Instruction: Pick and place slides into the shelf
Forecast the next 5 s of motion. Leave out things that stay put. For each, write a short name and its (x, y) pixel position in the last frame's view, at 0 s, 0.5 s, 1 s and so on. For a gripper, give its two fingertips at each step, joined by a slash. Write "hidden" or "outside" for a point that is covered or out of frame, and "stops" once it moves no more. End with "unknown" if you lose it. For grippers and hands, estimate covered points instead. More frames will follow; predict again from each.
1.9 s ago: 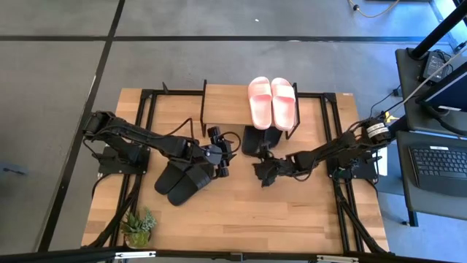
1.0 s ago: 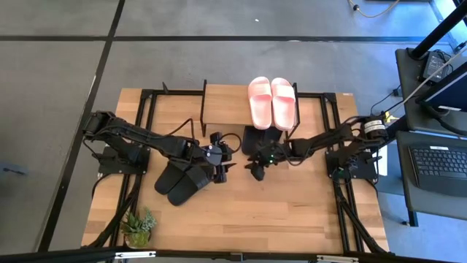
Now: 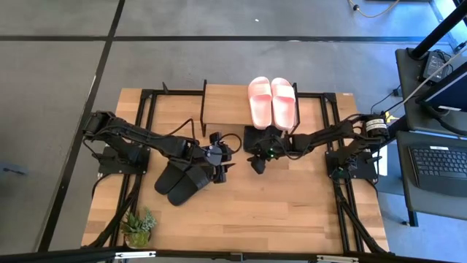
black slide sandal: (191, 182) (191, 182) (191, 182) (191, 182) (191, 182) (191, 182) (191, 181) (193, 176) (194, 176) (202, 179) (217, 169)
robot's left gripper: (234, 152)/(235, 163) (234, 152)/(235, 163) (234, 152)/(235, 163) (234, 154)/(235, 164) (221, 165)/(219, 176) (201, 181)/(196, 191) (200, 181)/(195, 190) (196, 170)/(193, 178) (197, 169)/(196, 171) (205, 172)/(205, 172) (217, 157)/(217, 157)
robot's right gripper: (248, 160)/(251, 154) (252, 155)/(256, 149) (252, 155)/(255, 149) (269, 156)/(273, 149) (273, 158)/(276, 150) (274, 161)/(277, 152) (274, 157)/(278, 149) (274, 157)/(278, 149) (274, 157)/(278, 149) (270, 160)/(272, 152) (262, 159)/(263, 148)

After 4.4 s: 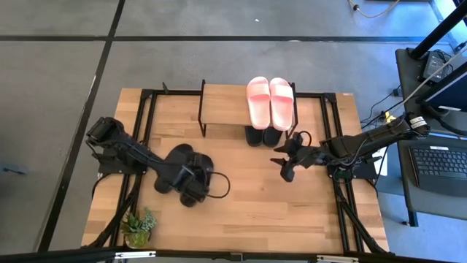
black slide sandal: (197, 180) (216, 172) (221, 157) (228, 153) (227, 145) (226, 137) (226, 136) (227, 136) (229, 135) (228, 137) (228, 145)
robot's left gripper: (201, 172)/(201, 172) (217, 161)/(217, 161) (221, 147)/(221, 147) (226, 139)/(226, 139) (225, 135)/(225, 135) (225, 128)/(225, 128) (225, 129)/(225, 129) (226, 129)/(226, 129) (228, 129)/(228, 131) (228, 131)/(228, 132) (229, 136)/(229, 143)
robot's right gripper: (271, 159)/(274, 151) (263, 159)/(265, 148) (256, 171)/(256, 159) (241, 176)/(242, 165) (239, 173)/(243, 169) (234, 167)/(238, 165) (227, 161)/(230, 162) (226, 157)/(229, 158) stops

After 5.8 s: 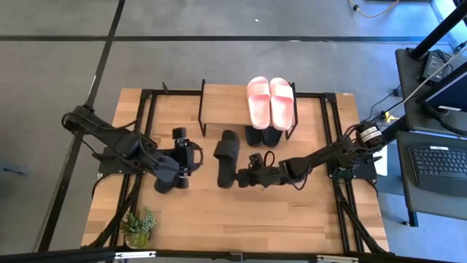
black slide sandal: (228, 159) (229, 162) (231, 152) (230, 145) (229, 142) (229, 142) (231, 142) (233, 142) stops
robot's right gripper: (231, 176)/(232, 176) (233, 179)/(234, 179) (235, 167)/(237, 167) (236, 157)/(237, 157) (236, 154)/(238, 154) (235, 155)/(238, 155) (236, 155)/(240, 155) (239, 157)/(246, 156) (238, 158)/(243, 153) (233, 179)/(235, 173) (233, 179)/(236, 173)

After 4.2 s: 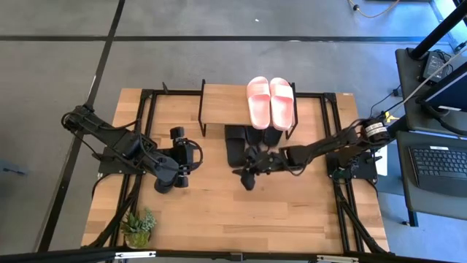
black slide sandal: (235, 142) (235, 142) (235, 141) (234, 130) (234, 126) stops
robot's left gripper: (201, 149)/(202, 161) (201, 149)/(202, 161) (201, 149)/(202, 161) (200, 149)/(202, 161) (200, 149)/(202, 161) (200, 149)/(202, 161) (203, 150)/(205, 162) (205, 150)/(207, 162) (206, 138)/(209, 150) (206, 127)/(211, 138) (206, 126)/(211, 136)
robot's right gripper: (233, 170)/(236, 164) (233, 182)/(236, 176) (233, 173)/(236, 167) (232, 159)/(236, 154) (232, 154)/(236, 149) (228, 162)/(230, 156) (255, 164)/(255, 156) (282, 153)/(283, 145) (306, 116)/(312, 112) (305, 118)/(311, 117) (296, 121)/(302, 120)

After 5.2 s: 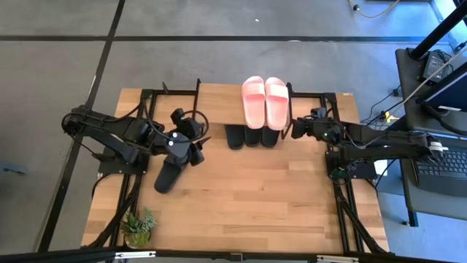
robot's left gripper: (205, 126)/(210, 136) (201, 127)/(205, 137) (195, 150)/(194, 161) (181, 160)/(178, 170) (196, 168)/(195, 177) (220, 157)/(221, 166) (232, 153)/(232, 159) (239, 155)/(240, 160) (236, 150)/(237, 155) (235, 149)/(237, 154) (226, 164)/(226, 169)
robot's right gripper: (291, 120)/(297, 119) (295, 116)/(302, 114) (308, 111)/(315, 109) (307, 115)/(314, 113) stops

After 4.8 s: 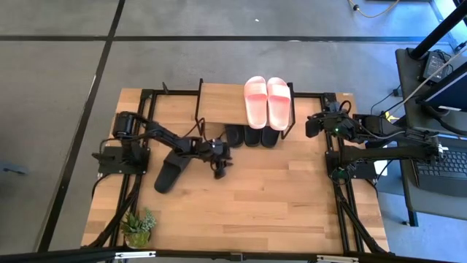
black slide sandal: (174, 168) (174, 168) (174, 168) (174, 168) (174, 168) (174, 168) (174, 168) (176, 171) (180, 175) (204, 162) (212, 150)
robot's left gripper: (232, 161)/(232, 165) (217, 157)/(217, 162) (205, 156)/(204, 165) (184, 153)/(182, 164) (181, 159)/(179, 170) (177, 156)/(175, 166) (177, 157)/(176, 167) (179, 158)/(178, 164) (185, 163)/(185, 164) (204, 149)/(204, 150) (211, 140)/(211, 140)

